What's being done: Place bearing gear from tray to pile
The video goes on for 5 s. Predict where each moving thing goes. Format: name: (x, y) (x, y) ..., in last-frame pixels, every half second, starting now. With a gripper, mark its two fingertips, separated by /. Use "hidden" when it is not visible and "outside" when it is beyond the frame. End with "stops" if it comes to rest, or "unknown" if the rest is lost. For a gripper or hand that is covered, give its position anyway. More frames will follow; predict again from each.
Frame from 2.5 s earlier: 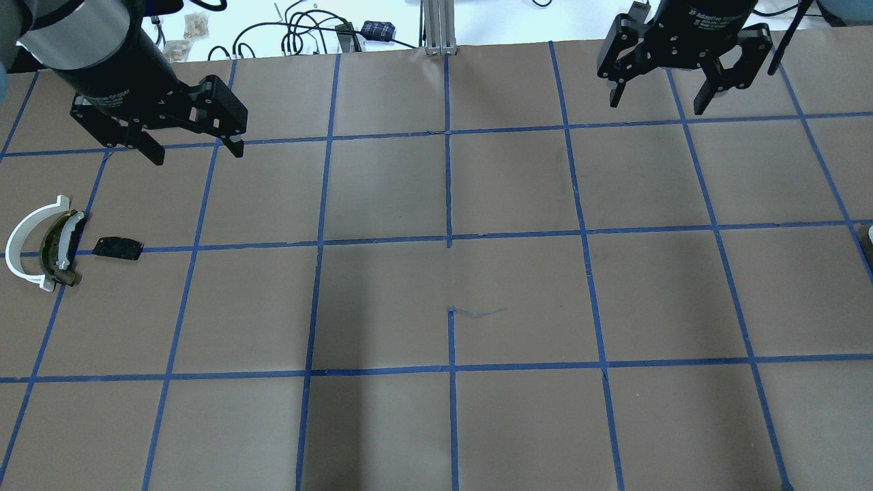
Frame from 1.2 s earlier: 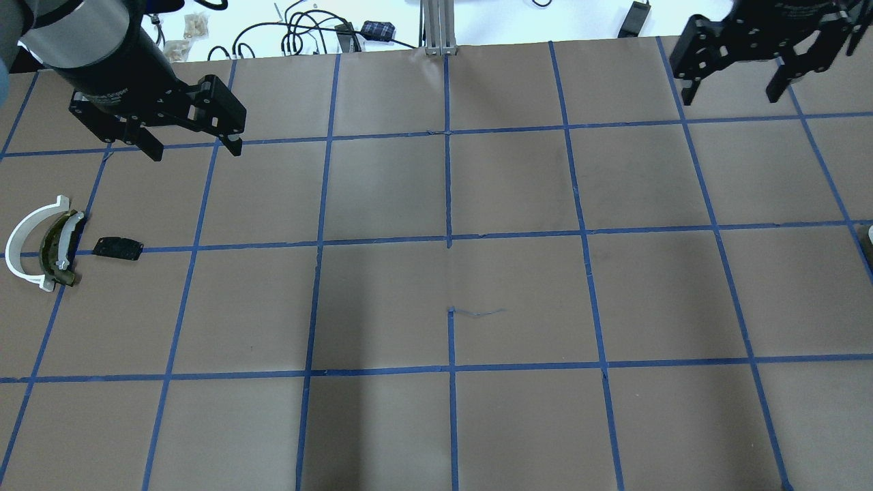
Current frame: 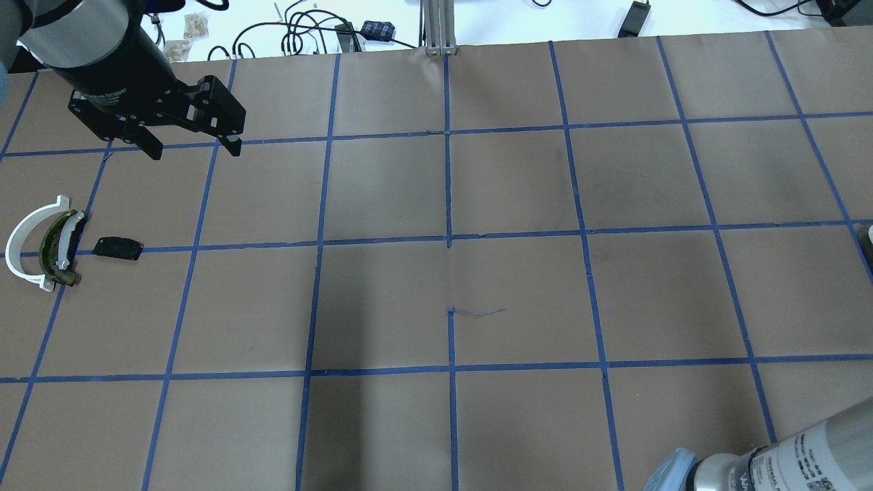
small black bearing gear: hidden hidden hidden hidden hidden hidden hidden hidden (811, 177) (641, 185) (492, 202)
robot's right gripper: outside outside outside outside outside outside outside outside (808, 180)/(829, 181) (633, 186)/(652, 190) (477, 209)/(494, 214)

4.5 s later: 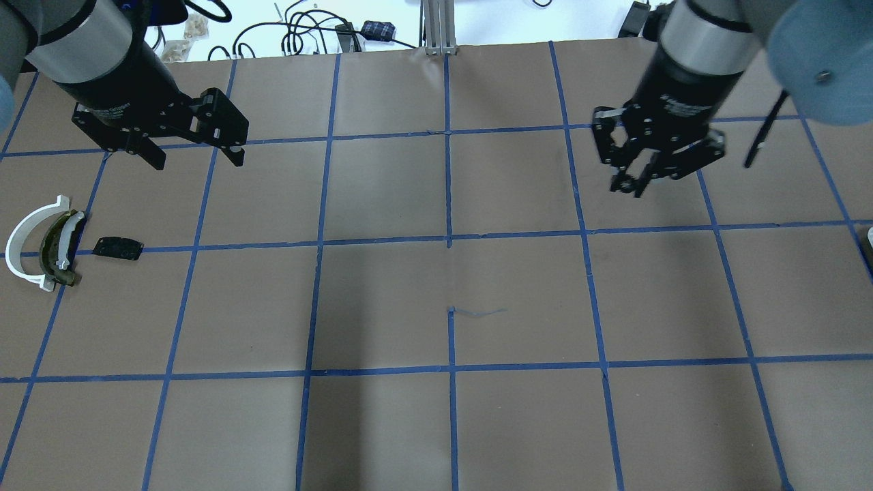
small black bearing gear: (626, 185) (479, 204) (423, 248) (371, 211) (352, 207) (345, 206) (345, 206) (345, 206) (345, 206) (331, 202) (256, 179)
robot's left gripper: (167, 163)/(239, 160) (167, 163)/(239, 159) (167, 164)/(239, 160) (170, 166)/(241, 162) (193, 167)/(262, 165) (212, 155)/(272, 157) (269, 170)/(317, 170) (307, 187)/(349, 190) (322, 197)/(361, 198) (338, 202)/(350, 202) (277, 178)/(289, 178)
robot's right gripper: (616, 189)/(635, 193) (469, 210)/(485, 215) (436, 199)/(465, 207) (504, 123)/(571, 129) (696, 97)/(770, 77) outside outside outside outside outside outside

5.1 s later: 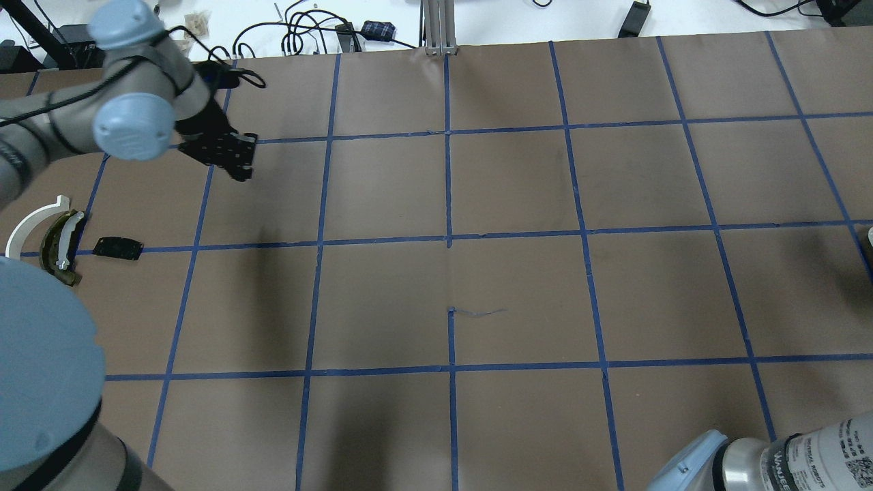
small black bearing gear: (241, 175) (104, 230) (84, 264) (94, 282) (87, 315) (87, 315) (87, 315) (87, 315) (87, 315) (87, 315) hidden
small black bearing gear: hidden hidden hidden (808, 214) (674, 219) (551, 235) (443, 254) (392, 283) (358, 301) (338, 311) (331, 315)
robot's left gripper: (242, 176)/(254, 176) (91, 230)/(103, 229) (79, 266)/(91, 265) (91, 275)/(104, 273) (74, 252)/(111, 248) (90, 206)/(132, 200) (138, 192)/(181, 182) (210, 188)/(253, 174) (252, 202)/(295, 189) (289, 267)/(334, 254) (301, 308)/(340, 286)
robot's right gripper: outside outside outside (816, 207)/(827, 205) (671, 213)/(682, 212) (532, 233)/(542, 234) (445, 248)/(454, 249) (438, 216)/(478, 224) (541, 161)/(607, 168) (594, 154)/(671, 155) (592, 161)/(667, 162)

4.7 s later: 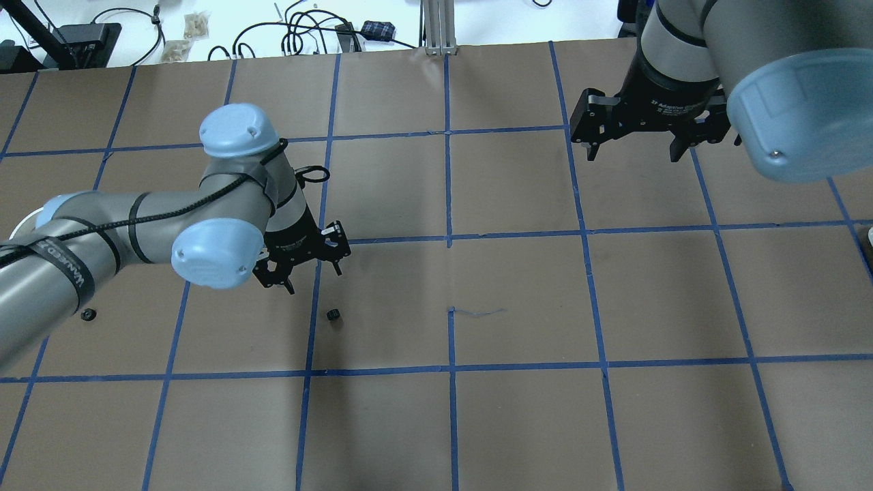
small black bearing gear: (331, 315) (331, 315) (331, 315) (331, 315) (302, 304) (202, 281) (163, 282) (124, 282) (109, 285) (115, 281) (120, 278)
robot's left gripper: (294, 288)/(337, 271) (300, 317)/(338, 293) (307, 328)/(341, 302) (314, 325)/(342, 304) (317, 310)/(328, 303) (191, 284)/(204, 281) (65, 300)/(78, 300) (96, 282)/(107, 282) (102, 285)/(113, 285) (85, 281)/(111, 281) (90, 241)/(128, 240)

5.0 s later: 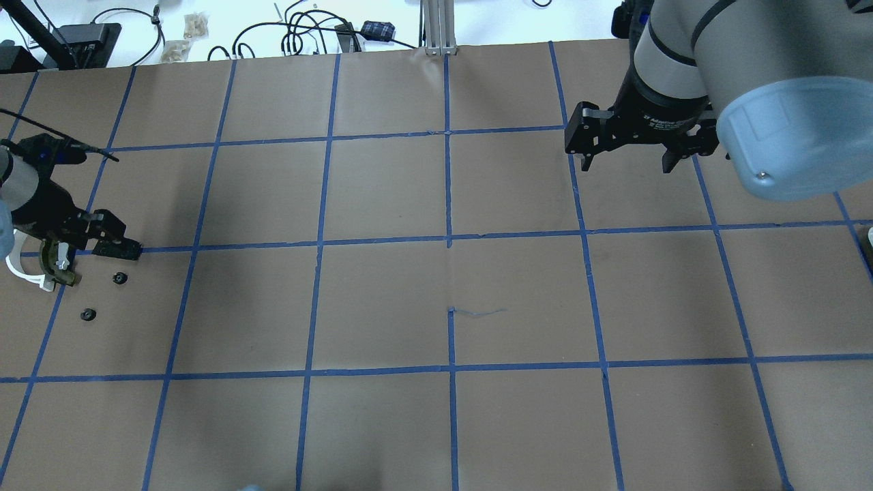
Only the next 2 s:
robot's left gripper: (87, 247)/(125, 247) (141, 172)/(190, 167) (166, 161)/(237, 157) (193, 175)/(266, 175) (174, 156)/(247, 155)

